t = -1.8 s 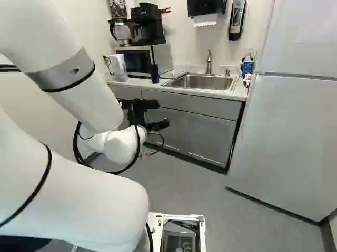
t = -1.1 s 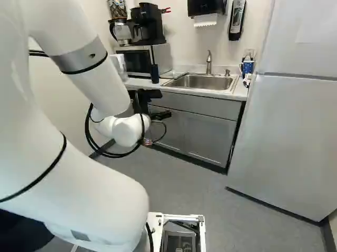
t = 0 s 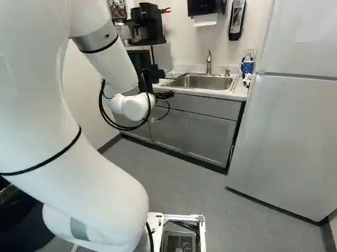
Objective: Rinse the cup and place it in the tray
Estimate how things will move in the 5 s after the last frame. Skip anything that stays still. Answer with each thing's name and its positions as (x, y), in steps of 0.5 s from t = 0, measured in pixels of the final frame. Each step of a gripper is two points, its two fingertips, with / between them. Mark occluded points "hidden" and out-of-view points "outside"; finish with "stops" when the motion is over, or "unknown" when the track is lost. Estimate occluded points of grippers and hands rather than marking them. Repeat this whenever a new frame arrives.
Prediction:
black robot gripper: (173, 93)/(152, 92) (173, 88)/(153, 86) (174, 83)/(153, 82) (174, 79)/(153, 77) (174, 74)/(153, 73) (174, 70)/(153, 69) (173, 65)/(153, 65) (173, 61)/(153, 60) (173, 57)/(152, 56) stops

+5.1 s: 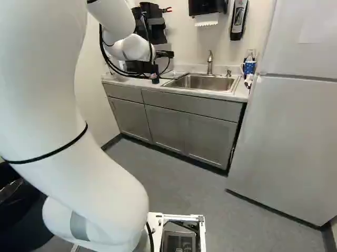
dark blue tumbler cup: (155, 74) (148, 76) (143, 77) (137, 79) (131, 80) (136, 82) (137, 83) (136, 84) (135, 86) stops
metal faucet handle: (211, 55) (206, 55) (202, 55) (199, 56) (196, 57) (206, 58) (211, 58) (212, 59) stops

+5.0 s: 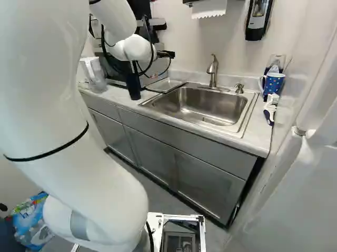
black robot gripper: (174, 55)/(153, 54) (181, 55)/(159, 54) (189, 56)/(167, 55) (196, 58)/(175, 56) (202, 58)/(180, 56) (207, 58)/(185, 56) (210, 58)/(189, 55) (212, 58)/(191, 55) (214, 57)/(193, 54) (216, 55)/(195, 53) (217, 53)/(197, 51)

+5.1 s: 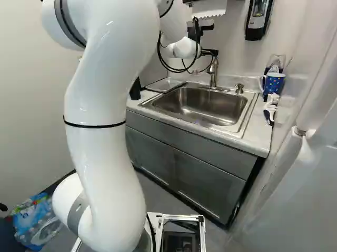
black robot gripper: (217, 52)/(197, 51) (218, 50)/(199, 49) (215, 51)/(195, 50) (209, 53)/(188, 52) (203, 62)/(181, 59) (200, 73)/(178, 69) (198, 85)/(175, 80) (201, 87)/(178, 82) (203, 89)/(181, 84) (206, 91)/(184, 86) (208, 92)/(186, 86)

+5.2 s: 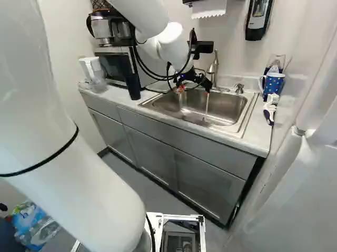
black robot gripper: (209, 92)/(186, 87) (201, 92)/(179, 87) (191, 92)/(169, 87) (182, 91)/(161, 87) (174, 91)/(153, 86) (165, 90)/(144, 86) (157, 90)/(137, 85) (151, 88)/(132, 84) (144, 87)/(126, 83) stops

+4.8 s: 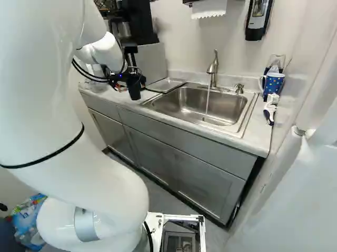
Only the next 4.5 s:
black robot gripper: (144, 86)/(126, 83) (145, 85)/(127, 82) (146, 83)/(127, 81) (146, 83)/(128, 81) (146, 83)/(128, 81) (147, 84)/(128, 82) (147, 85)/(129, 82) (145, 85)/(130, 83) (141, 85)/(130, 83) (144, 79)/(133, 77)

